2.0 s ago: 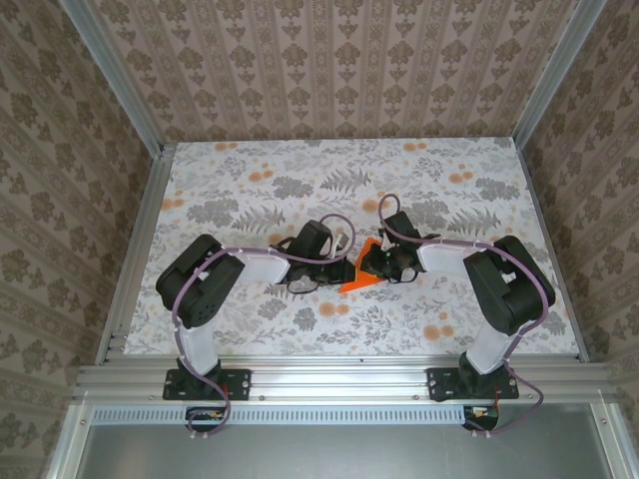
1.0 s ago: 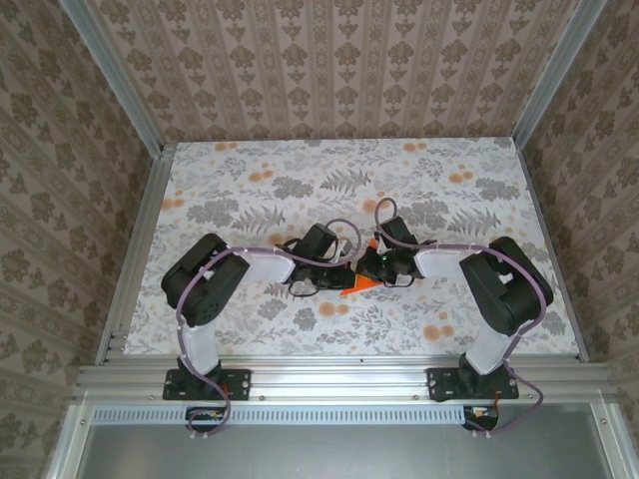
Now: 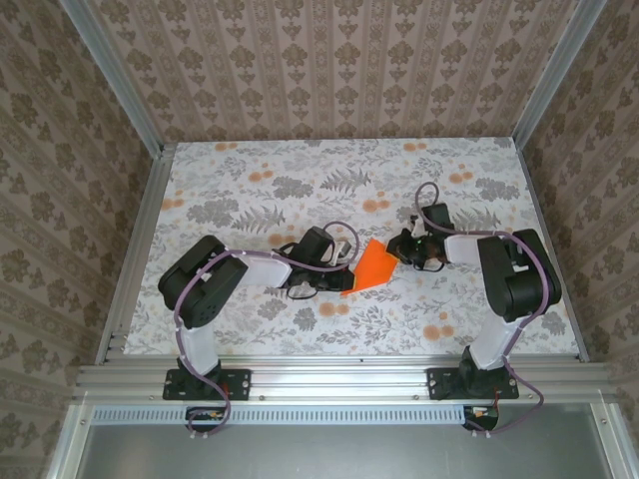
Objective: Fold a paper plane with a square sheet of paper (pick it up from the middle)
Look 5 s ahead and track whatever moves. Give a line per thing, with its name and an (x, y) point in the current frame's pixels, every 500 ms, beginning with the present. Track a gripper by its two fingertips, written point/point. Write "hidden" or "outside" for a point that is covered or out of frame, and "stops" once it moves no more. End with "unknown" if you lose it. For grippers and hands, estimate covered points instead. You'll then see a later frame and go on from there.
robot's left gripper: (352, 286)/(352, 286) (350, 287)/(350, 287) (350, 287)/(350, 287) (358, 274)/(361, 274) (362, 279)/(363, 279) (350, 291)/(350, 291) (337, 294)/(337, 294) (326, 287)/(330, 287) (325, 267)/(339, 267) (313, 260)/(337, 259) (293, 248)/(321, 245)
robot's right gripper: (386, 251)/(388, 253) (398, 233)/(400, 234) (368, 265)/(370, 266) (368, 266)/(370, 268) (369, 266)/(370, 268) (369, 266)/(371, 268) (369, 266)/(371, 268) (366, 261)/(373, 266) (379, 238)/(393, 248) (373, 255)/(384, 264) (370, 249)/(371, 249)

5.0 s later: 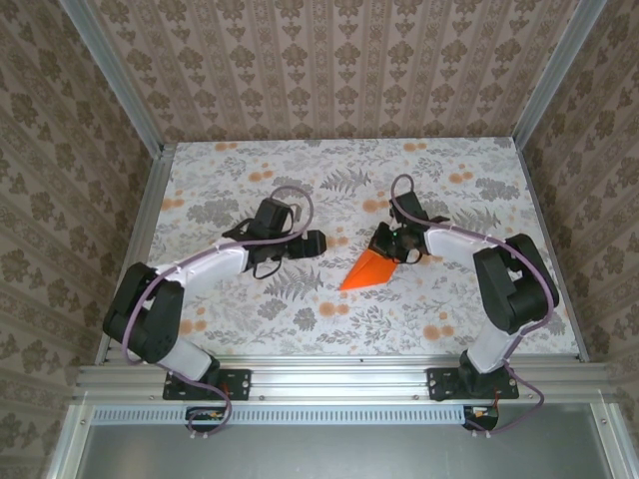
orange folded paper: (373, 265) (393, 243) (377, 239) (357, 248) (344, 261) (334, 273) (334, 273) (334, 274) (334, 274) (335, 274) (339, 269)
robot's left gripper: (293, 248)/(321, 245) (245, 238)/(274, 226) (218, 234)/(246, 217) (214, 239)/(242, 221) (215, 240)/(243, 222) (229, 257)/(256, 239) (269, 284)/(296, 271) (274, 286)/(301, 272) (282, 283)/(309, 269) (294, 284)/(316, 272) (313, 269)/(326, 261)
robot's right gripper: (370, 249)/(371, 249) (385, 224)/(385, 224) (360, 241)/(362, 239) (348, 257)/(354, 253) (327, 266)/(339, 261) (309, 259)/(326, 254) (344, 261)/(362, 259) (331, 262)/(343, 260) (341, 256)/(350, 255) (345, 248)/(356, 247) (359, 265)/(368, 264)

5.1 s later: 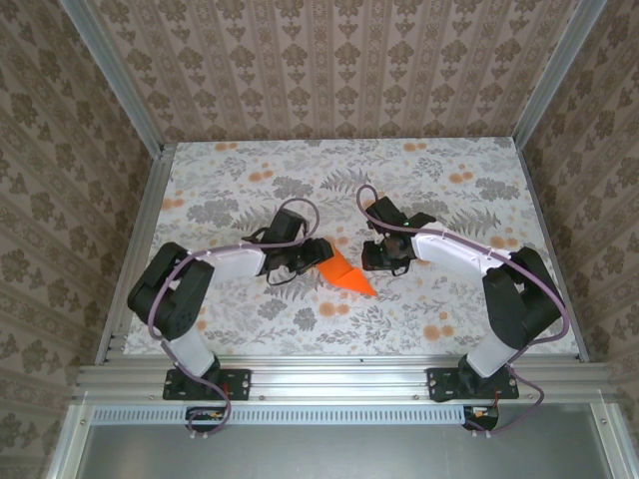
orange folded paper: (339, 268) (342, 265) (341, 265) (340, 266) (340, 264) (340, 260) (340, 256) stops
robot's left gripper: (317, 263)/(330, 256) (332, 242)/(346, 235) (334, 237)/(346, 231) (309, 232)/(324, 223) (295, 275)/(312, 263) (311, 276)/(322, 267) (324, 272)/(333, 266) (331, 267)/(333, 266) (331, 267)/(332, 267) (332, 265)/(333, 265) (333, 271)/(339, 271)
robot's right gripper: (368, 265)/(377, 265) (373, 283)/(383, 282) (353, 278)/(362, 279) (354, 278)/(361, 278) (346, 273)/(351, 275) (345, 272)/(348, 274) (345, 272)/(347, 274) (343, 270)/(348, 274) (345, 257)/(350, 259) stops

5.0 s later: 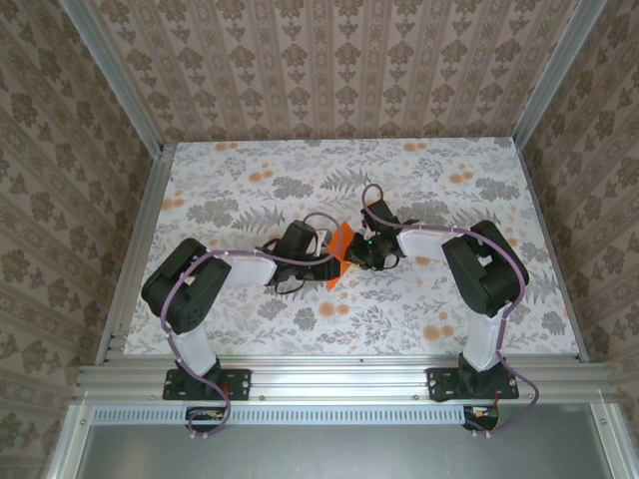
orange folded paper: (341, 252) (340, 252) (342, 251) (345, 252) (353, 255) (358, 256) stops
robot's left gripper: (333, 271)/(339, 271) (327, 274)/(332, 274) (329, 275)/(330, 275) (328, 276)/(328, 276) (335, 277)/(335, 277) (335, 277)/(335, 277) (330, 273)/(338, 280) (319, 275)/(332, 280) (328, 271)/(338, 271) (335, 268)/(347, 273) (335, 271)/(342, 274)
robot's right gripper: (347, 261)/(350, 262) (346, 260)/(349, 262) (345, 259)/(349, 262) (349, 242)/(357, 248) (344, 240)/(356, 253) (345, 252)/(352, 259) (351, 256)/(352, 257) (353, 252)/(354, 253) (356, 252)/(357, 254) stops

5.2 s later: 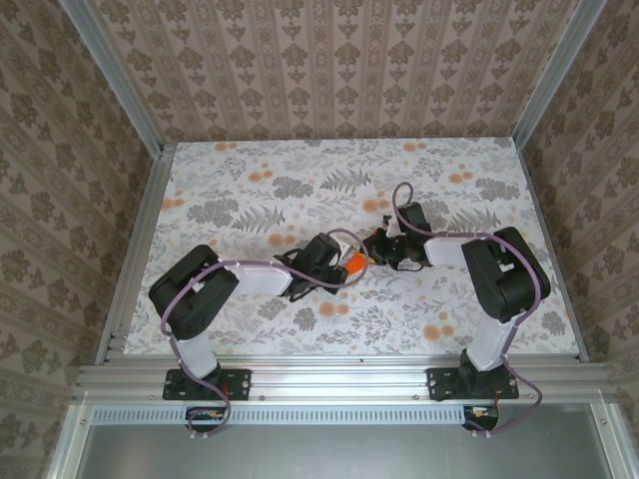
orange folded paper: (361, 256) (361, 256) (361, 256) (361, 256) (362, 257) (362, 259) (363, 261) (366, 260) (367, 260) (369, 259) (373, 263)
robot's left gripper: (337, 272)/(342, 275) (334, 272)/(344, 278) (327, 261)/(338, 263) (333, 277)/(340, 279) (334, 281)/(336, 281) (332, 277)/(342, 282) (334, 264)/(342, 264) (344, 275)/(354, 277) (343, 277)/(351, 280) (348, 281)/(348, 281) (351, 283)/(351, 283)
robot's right gripper: (358, 252)/(360, 254) (358, 253)/(360, 254) (358, 253)/(360, 254) (358, 252)/(360, 254) (359, 252)/(360, 254) (359, 253)/(361, 254) (361, 259)/(362, 260) (362, 256)/(364, 258) (364, 253)/(366, 255) (365, 253)/(368, 256) (370, 246)/(380, 259)

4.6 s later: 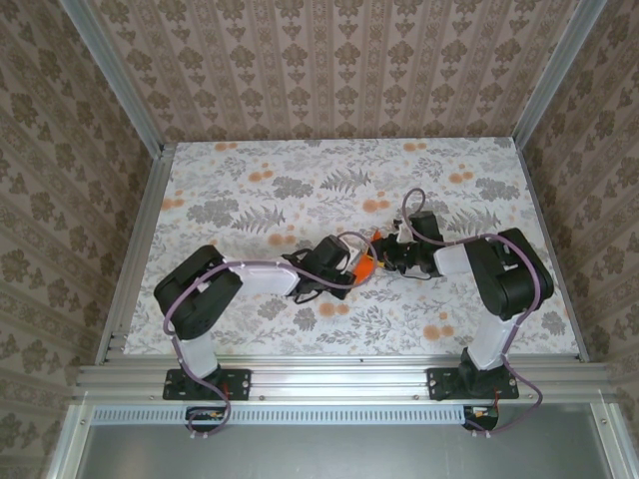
robot's left gripper: (349, 282)/(349, 283) (350, 281)/(350, 281) (350, 280)/(350, 280) (350, 280)/(350, 280) (347, 277)/(350, 282) (329, 270)/(344, 282) (325, 263)/(339, 266) (335, 266)/(345, 267) (345, 270)/(350, 271) (350, 275)/(352, 276) (351, 277)/(353, 278)
robot's right gripper: (365, 253)/(369, 257) (370, 251)/(382, 265) (366, 252)/(379, 268) (368, 263)/(373, 269) (371, 265)/(372, 266) (369, 261)/(370, 261) (359, 259)/(359, 260) (359, 265)/(361, 266) stops

